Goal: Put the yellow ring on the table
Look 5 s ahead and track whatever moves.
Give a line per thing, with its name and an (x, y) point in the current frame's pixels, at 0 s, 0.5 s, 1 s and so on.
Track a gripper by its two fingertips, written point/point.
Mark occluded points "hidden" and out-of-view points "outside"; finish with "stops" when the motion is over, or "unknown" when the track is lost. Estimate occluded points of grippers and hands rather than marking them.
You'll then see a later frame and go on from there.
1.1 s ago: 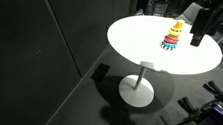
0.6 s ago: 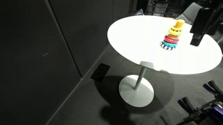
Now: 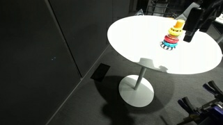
gripper: (203, 32)/(188, 41) (196, 25)/(181, 32) (194, 21)/(178, 26) (189, 22)/(174, 24) (188, 23)/(173, 25) (188, 23)/(173, 25) (188, 23)/(174, 25) (187, 26)/(173, 28) (184, 29)/(171, 30) (184, 28)/(170, 29) (181, 29)/(170, 30)

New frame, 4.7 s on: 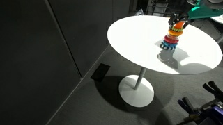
yellow-green bumpy ring: (177, 29) (176, 28) (180, 21) (185, 16) (186, 20) (183, 30) (180, 40) (177, 48) (173, 54) (171, 57) (171, 57)
gripper: (183, 28)/(170, 29) (181, 28)/(171, 29) (184, 22)/(173, 22) (189, 15)/(177, 16) (190, 21)/(179, 21) (187, 32)/(176, 33) (184, 42)/(173, 44) (181, 50)/(171, 51) (180, 52)/(169, 54) (182, 51)/(169, 53) (188, 45)/(175, 49)

